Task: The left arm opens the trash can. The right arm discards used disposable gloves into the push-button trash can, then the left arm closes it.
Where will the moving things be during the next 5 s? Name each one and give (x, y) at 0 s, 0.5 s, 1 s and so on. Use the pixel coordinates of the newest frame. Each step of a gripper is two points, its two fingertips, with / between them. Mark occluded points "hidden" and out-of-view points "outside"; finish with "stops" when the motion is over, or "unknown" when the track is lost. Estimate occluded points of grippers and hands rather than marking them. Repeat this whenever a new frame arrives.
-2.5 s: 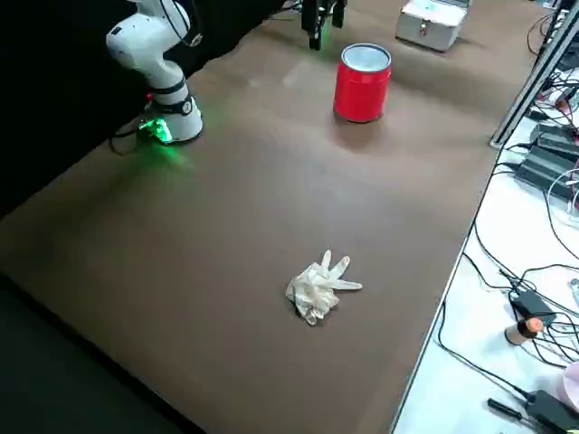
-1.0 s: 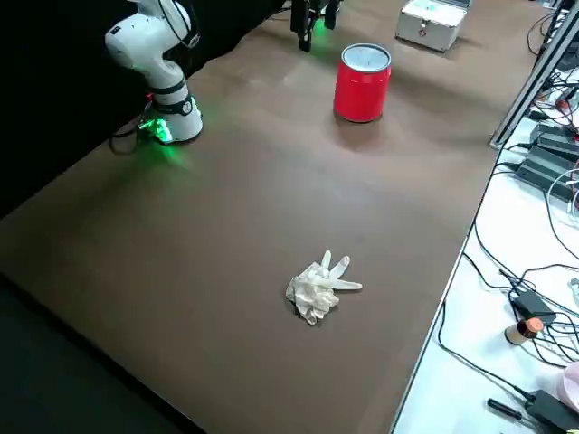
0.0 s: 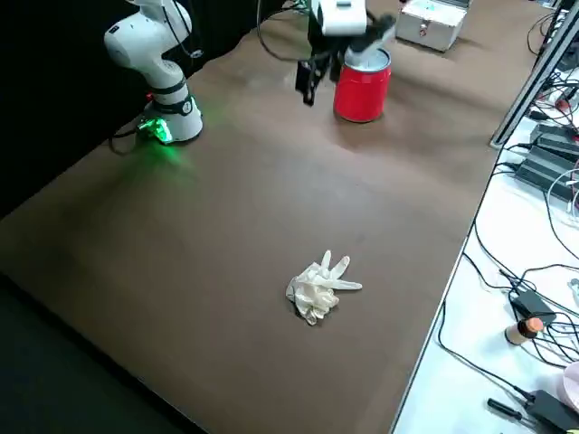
robot's left gripper: (403, 0)/outside (386, 17)/(386, 17) (376, 42)/(376, 42) (370, 57)/(370, 57) (367, 59)/(367, 59) (366, 61)/(366, 61) stops
robot's right gripper: (309, 102)/(333, 81) (311, 192)/(336, 171) (321, 264)/(345, 243) (316, 286)/(340, 265) (312, 290)/(332, 269) (311, 294)/(330, 273) (312, 297)/(331, 276) (314, 296)/(330, 279) (308, 300)/(323, 285) (311, 298)/(320, 289) (311, 297)/(315, 294)

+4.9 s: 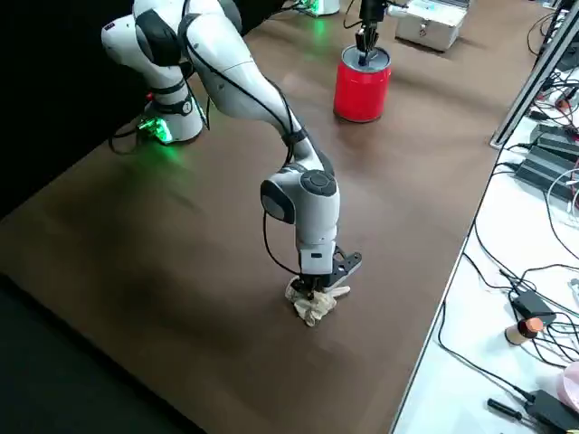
white disposable gloves: (315, 295) (315, 289) (316, 284) (322, 235) (327, 187) (335, 137) (345, 86) (351, 54) (358, 51) (364, 49) (368, 49)
gray lid of red trash can: (366, 58) (367, 55) (367, 52) hidden hidden hidden (371, 42) stops
robot's left gripper: (362, 64)/(363, 63) (363, 61)/(364, 61) (366, 52)/(367, 52) (381, 33)/(387, 31) outside outside outside outside outside outside outside
robot's right gripper: (311, 297)/(316, 293) (312, 296)/(314, 295) (317, 275)/(318, 274) (323, 236)/(324, 235) (327, 201)/(328, 200) (336, 125)/(337, 124) (349, 72)/(350, 71) (355, 43)/(356, 42) (367, 33)/(368, 32) (376, 26)/(377, 25) (370, 43)/(371, 41)

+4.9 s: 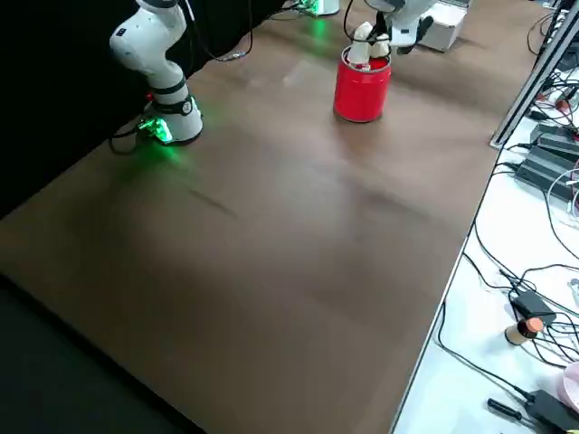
white disposable gloves: (368, 47) (366, 53) (364, 60) hidden hidden hidden hidden hidden hidden hidden hidden
robot's right gripper: (372, 38)/(373, 36) (367, 51)/(368, 50) (365, 58)/(366, 57) (362, 61)/(371, 52) (360, 58)/(370, 47) (361, 67)/(375, 53) (361, 83)/(381, 67) (357, 73)/(373, 56) (349, 57)/(367, 38) (345, 57)/(364, 38) (336, 59)/(359, 40)

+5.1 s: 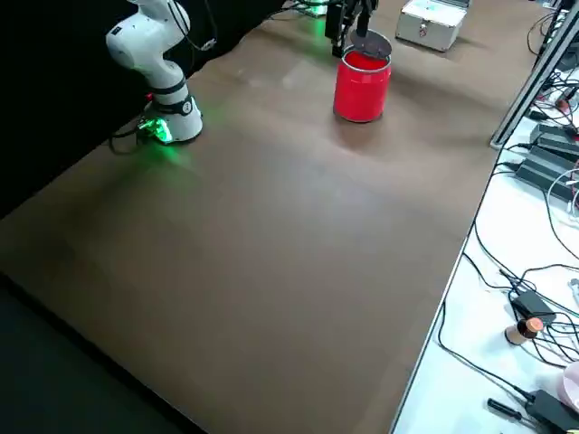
gray lid of red trash can: (371, 42) (371, 42) (371, 42) (371, 42) (371, 42) (371, 45) (370, 48) (368, 52) (366, 57) stops
robot's left gripper: outside outside outside (385, 12)/(385, 12) (383, 14)/(383, 14) (377, 22)/(377, 22) (369, 38)/(369, 38) (361, 53)/(361, 53) (356, 59)/(356, 59) stops
robot's right gripper: (337, 58)/(359, 38) (323, 52)/(344, 33) (321, 58)/(338, 37) (320, 60)/(337, 39) (325, 61)/(342, 39) (328, 62)/(346, 41) stops

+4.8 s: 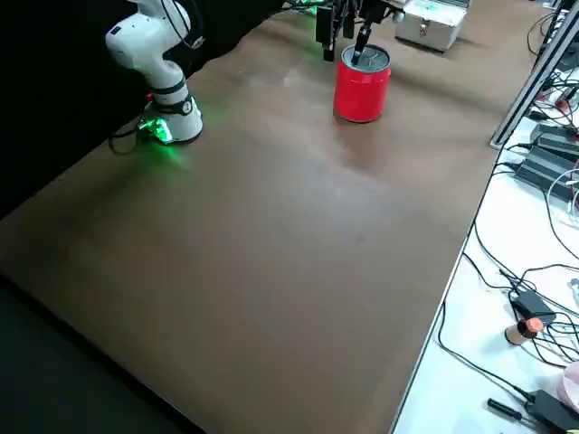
robot's left gripper: (355, 62)/(355, 62) (355, 63)/(355, 63) (355, 63)/(355, 63) (358, 61)/(358, 61) (369, 45)/(369, 45) (387, 24)/(386, 24) outside outside outside outside outside

